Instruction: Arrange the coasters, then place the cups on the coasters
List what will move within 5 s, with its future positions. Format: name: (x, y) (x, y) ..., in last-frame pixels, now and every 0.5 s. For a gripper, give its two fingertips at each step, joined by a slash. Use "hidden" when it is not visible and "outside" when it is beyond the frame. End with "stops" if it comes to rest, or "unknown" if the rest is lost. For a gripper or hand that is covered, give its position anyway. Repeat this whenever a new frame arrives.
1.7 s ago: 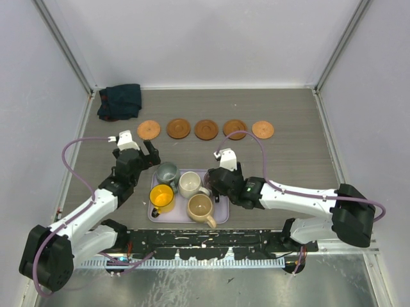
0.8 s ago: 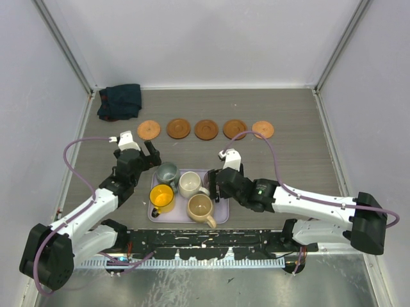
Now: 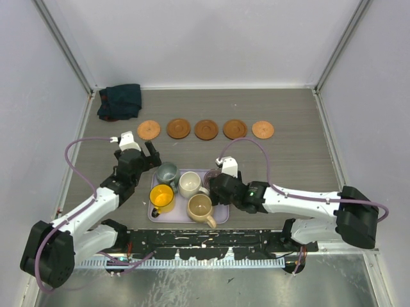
translucent purple mug: (213, 181) (213, 181) (214, 180) (214, 178) (219, 168) (240, 141) (260, 126) (268, 119) (266, 119) stops
robot's right gripper: (212, 196)/(229, 192) (214, 197)/(228, 193) (215, 196)/(223, 194) (217, 194)/(221, 193) (224, 180)/(227, 179) (242, 151)/(246, 151) (260, 131)/(263, 131) (265, 129)/(268, 129) (262, 132)/(265, 133) stops

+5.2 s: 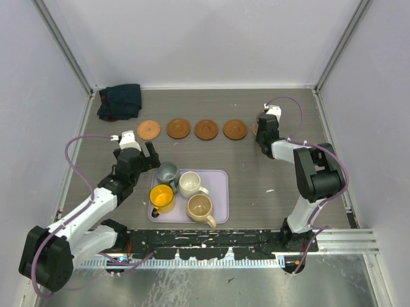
robot's right gripper: (262, 134)/(265, 135) (261, 132)/(269, 133) (260, 131)/(270, 133) (264, 133)/(268, 134) (261, 135)/(271, 138) (261, 132)/(277, 136) (281, 122)/(285, 123) (296, 122)/(297, 123) (288, 120)/(289, 121) (283, 119)/(284, 120) (280, 119)/(281, 119)

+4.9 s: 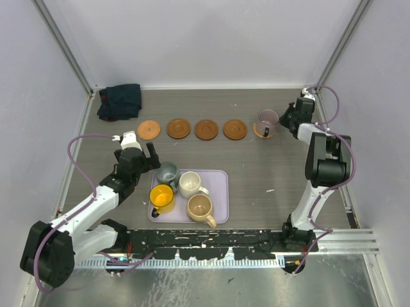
robot's right gripper: (280, 119)/(281, 119) (277, 120)/(278, 120) (280, 122)/(280, 122) (297, 98)/(299, 98) (251, 127)/(265, 129) (226, 175)/(239, 170) (214, 211)/(227, 200) (208, 224)/(221, 211) (208, 227)/(219, 216) (207, 224)/(216, 215) (207, 221)/(210, 218)

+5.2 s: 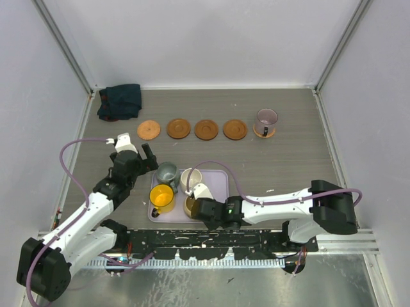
tan mug: (197, 206) (214, 182) (229, 155) (238, 121) (239, 116) (238, 119) (237, 120) stops
robot's right gripper: (207, 221)/(210, 218) (218, 210)/(223, 207) (237, 172)/(242, 170) (236, 140)/(241, 139) (239, 132)/(243, 132) (237, 135)/(241, 135) (237, 136)/(241, 136) (235, 137)/(239, 137) (235, 137)/(239, 137) (231, 139)/(243, 139) (224, 139)/(240, 138)

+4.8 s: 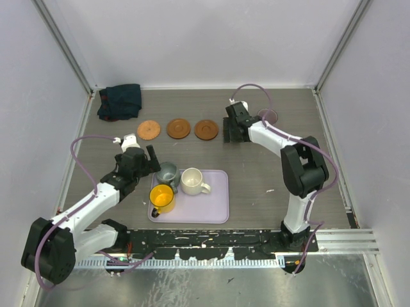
white mug: (193, 182) (193, 182) (193, 182) (193, 182) (192, 182) (191, 178) (196, 153) hidden hidden hidden hidden
robot's right gripper: (228, 140)/(243, 139) (216, 149)/(232, 145) (203, 189)/(217, 181) (202, 194)/(215, 184) (199, 194)/(210, 186) (200, 192)/(203, 189) (209, 176)/(213, 174) (203, 145)/(207, 143) (201, 135)/(205, 134) (208, 129)/(212, 129) (206, 135)/(210, 135)

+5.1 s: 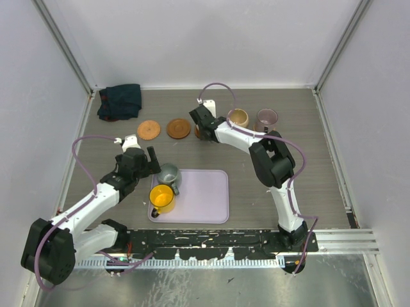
robot's left gripper: (136, 168)/(157, 163) (136, 168)/(157, 163) (137, 168)/(157, 163) (137, 168)/(157, 163) (137, 168)/(157, 163) (136, 169)/(157, 163) (140, 166)/(161, 162) (156, 170)/(176, 170) (159, 179)/(181, 181) (157, 185)/(179, 186) (151, 185)/(174, 184)
robot's right gripper: (206, 135)/(210, 135) (205, 136)/(209, 135) (203, 136)/(210, 135) (200, 138)/(209, 137) (202, 146)/(213, 145) (190, 157)/(203, 154) (199, 164)/(212, 160) (207, 159)/(221, 156) stops

